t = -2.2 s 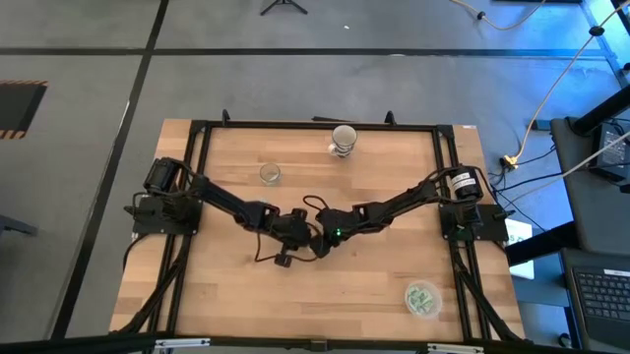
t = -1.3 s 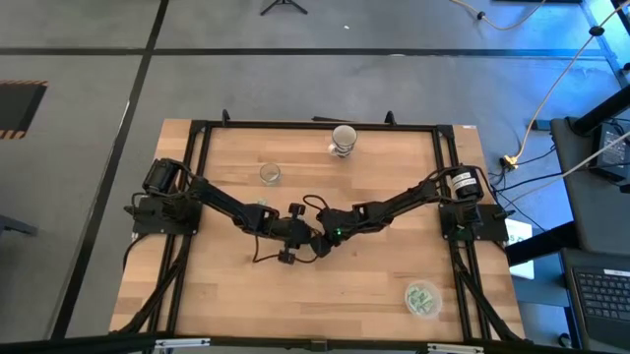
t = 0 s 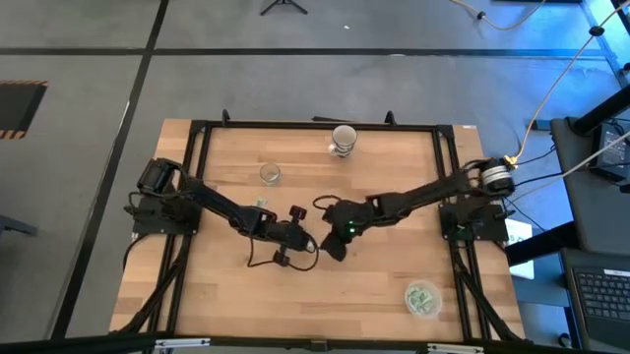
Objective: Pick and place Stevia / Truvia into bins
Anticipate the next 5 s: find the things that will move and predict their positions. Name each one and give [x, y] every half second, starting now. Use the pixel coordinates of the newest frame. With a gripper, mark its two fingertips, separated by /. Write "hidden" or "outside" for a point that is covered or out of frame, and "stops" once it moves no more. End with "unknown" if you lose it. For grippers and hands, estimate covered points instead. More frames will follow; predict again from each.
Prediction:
green and white sweetener packet: [310, 246] hidden hidden [325, 255] [324, 254] [324, 254] hidden hidden hidden hidden [419, 298]
robot's left gripper: [308, 238]/[308, 238] [317, 250]/[317, 250] [321, 254]/[321, 254] [323, 252]/[323, 252] [323, 254]/[323, 254] [321, 251]/[319, 256] [310, 237]/[309, 244] [313, 230]/[312, 236] [311, 232]/[310, 238] [289, 217]/[287, 223] [264, 202]/[265, 205]
robot's right gripper: [319, 248]/[321, 245] [329, 253]/[328, 247] [330, 261]/[329, 254] [328, 259]/[328, 253] [328, 255]/[328, 253] [329, 254]/[329, 254] [394, 285]/[394, 285] [419, 294]/[419, 294] [418, 295]/[420, 294] [417, 290]/[424, 285] [377, 262]/[383, 256]

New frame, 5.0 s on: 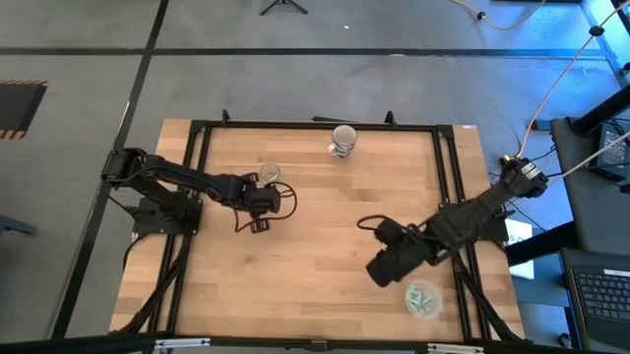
robot's left gripper: [264, 202]/[265, 205] [264, 207]/[264, 207] [263, 209]/[263, 209] [280, 231]/[280, 231] [296, 263]/[296, 263] [297, 269]/[297, 269] [300, 270]/[300, 270] [303, 270]/[303, 270] [304, 272]/[304, 272] [300, 269]/[299, 270] [297, 249]/[296, 254]
robot's right gripper: [377, 262]/[383, 256] [367, 257]/[372, 251] [366, 258]/[371, 252] [360, 245]/[365, 239] [327, 266]/[328, 258] [316, 267]/[314, 263] [311, 265]/[309, 261] [309, 263]/[307, 260] [309, 264]/[308, 263] [310, 265]/[310, 265] [323, 258]/[323, 258]

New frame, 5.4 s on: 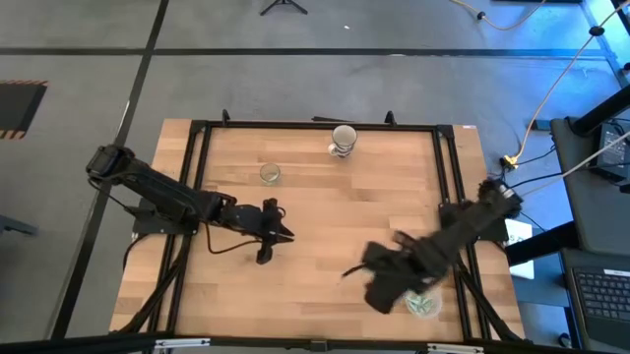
robot's left gripper: [294, 236]/[294, 240] [295, 230]/[296, 234] [295, 230]/[296, 234] [295, 230]/[296, 234] [285, 219]/[284, 223] [272, 184]/[272, 188] [251, 146]/[252, 150] [234, 148]/[235, 151] [240, 159]/[241, 163] [247, 166]/[248, 169] [247, 162]/[248, 165]
robot's right gripper: [376, 270]/[376, 270] [422, 294]/[422, 294] [429, 303]/[429, 303] [425, 307]/[431, 303] [409, 289]/[417, 278] [380, 218]/[380, 204] [390, 168]/[389, 157] [417, 169]/[417, 160] [417, 178]/[416, 169] [407, 180]/[407, 171] [407, 177]/[408, 168]

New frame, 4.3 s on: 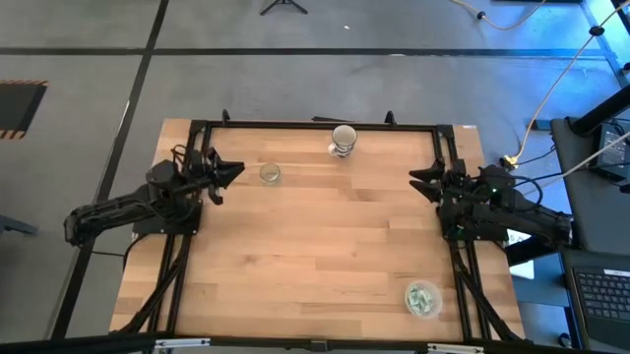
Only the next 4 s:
robot's right gripper: [409, 181]/[409, 172] [407, 179]/[408, 170] [402, 179]/[404, 170] [396, 181]/[399, 171] stops

